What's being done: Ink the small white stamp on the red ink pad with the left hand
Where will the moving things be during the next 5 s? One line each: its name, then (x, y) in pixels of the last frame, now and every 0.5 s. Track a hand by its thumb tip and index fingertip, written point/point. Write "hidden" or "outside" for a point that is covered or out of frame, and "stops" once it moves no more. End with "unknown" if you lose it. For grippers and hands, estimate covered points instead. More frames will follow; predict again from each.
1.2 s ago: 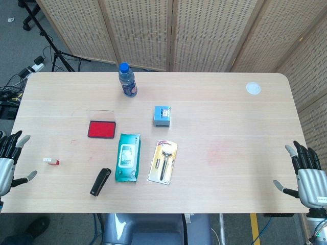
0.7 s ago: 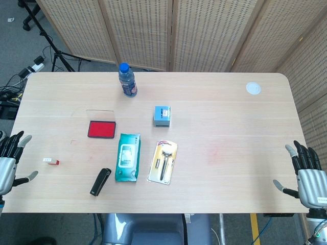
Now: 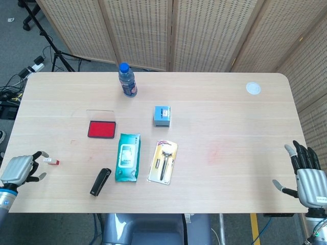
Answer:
small white stamp with red base: (51, 161) (51, 161) (51, 161) (51, 161) (50, 162) (52, 154) (61, 139) (87, 122) (97, 124) (100, 127) (100, 128)
left robot hand: (45, 174)/(48, 156) (44, 167)/(47, 154) (46, 166)/(49, 154) (48, 165)/(49, 156) (48, 163)/(48, 157) (49, 155)/(50, 150) (57, 141)/(58, 136) (85, 123)/(86, 119) (95, 125)/(96, 120) (97, 128)/(99, 124) (98, 130)/(100, 125)
right robot hand: (273, 180)/(285, 145) (272, 180)/(284, 145) (273, 180)/(285, 145) (274, 180)/(286, 145) (274, 180)/(287, 145) (275, 179)/(288, 144) (276, 178)/(289, 143) (281, 174)/(296, 140) (284, 172)/(300, 139) (285, 172)/(301, 139) (286, 172)/(302, 138)

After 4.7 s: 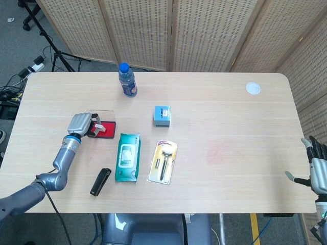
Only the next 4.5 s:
small white stamp with red base: (100, 128) (100, 128) (100, 128) (93, 129) (72, 141) (66, 146) (69, 146) stops
left robot hand: (98, 129)/(100, 125) (99, 130)/(100, 125) (99, 130)/(100, 125) (92, 131)/(93, 126) (70, 142)/(72, 138) (64, 148)/(66, 143) (67, 149)/(69, 143) (69, 150)/(70, 143) (67, 151)/(69, 139) (51, 152)/(51, 118)

